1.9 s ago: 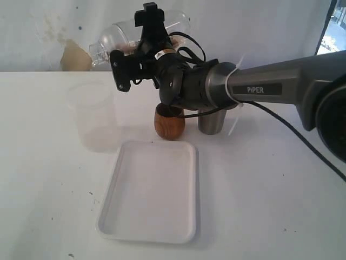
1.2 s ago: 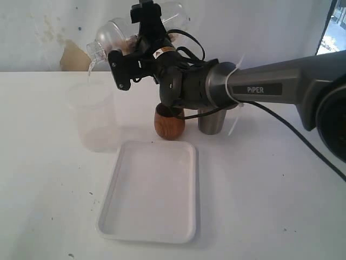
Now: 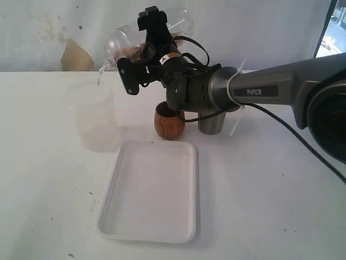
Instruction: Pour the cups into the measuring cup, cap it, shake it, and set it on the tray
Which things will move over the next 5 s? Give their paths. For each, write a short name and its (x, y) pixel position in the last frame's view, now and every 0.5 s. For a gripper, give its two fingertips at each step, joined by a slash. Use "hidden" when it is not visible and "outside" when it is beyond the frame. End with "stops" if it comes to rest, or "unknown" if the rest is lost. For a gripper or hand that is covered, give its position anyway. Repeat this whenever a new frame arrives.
clear shaker measuring cup: (149, 38) (148, 40) (146, 39) (144, 38) (142, 36) (140, 34) (139, 34) (139, 33) (143, 31) (140, 29) (138, 29)
robot's right gripper: (149, 53)/(140, 17) (149, 53)/(140, 17) (147, 53)/(138, 17) (146, 54)/(136, 18) (143, 49)/(131, 14) (143, 48)/(130, 13) (141, 47)/(128, 11) (140, 45)/(125, 10) (143, 40)/(128, 6) (142, 39)/(126, 5) (141, 36)/(124, 3)

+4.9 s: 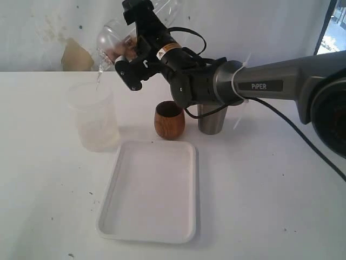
clear shaker measuring cup: (138, 29) (136, 29) (132, 29) (128, 30) (125, 31) (124, 31) (123, 32) (122, 33) (121, 34) stops
robot's right gripper: (141, 37)/(124, 4) (138, 35)/(120, 3) (136, 34)/(116, 3) (132, 34)/(111, 4) (130, 34)/(107, 5) (129, 34)/(106, 6) (128, 35)/(104, 7) (127, 36)/(102, 9) (126, 36)/(101, 10) (124, 37)/(99, 11) (124, 37)/(99, 11)

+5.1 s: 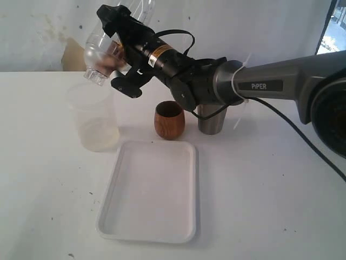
clear shaker measuring cup: (118, 35) (118, 35) (132, 29) (188, 13) (205, 8) (177, 48) (150, 93) (139, 128) (138, 141) (142, 147) (144, 149)
robot's right gripper: (124, 37)/(99, 11) (124, 37)/(99, 11) (133, 36)/(112, 6) (163, 5)/outside outside (166, 40)/(208, 33) (109, 122)/(148, 103) (109, 158)/(138, 133) (109, 163)/(137, 137) (113, 160)/(142, 132) (111, 146)/(147, 112)

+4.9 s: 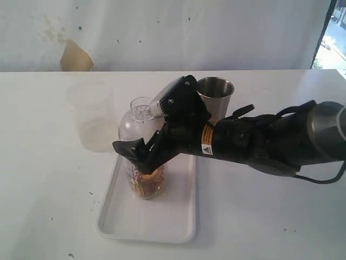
robot's right gripper: (110, 149)/(146, 115) (108, 107)/(151, 72) outside outside outside outside outside outside outside outside outside

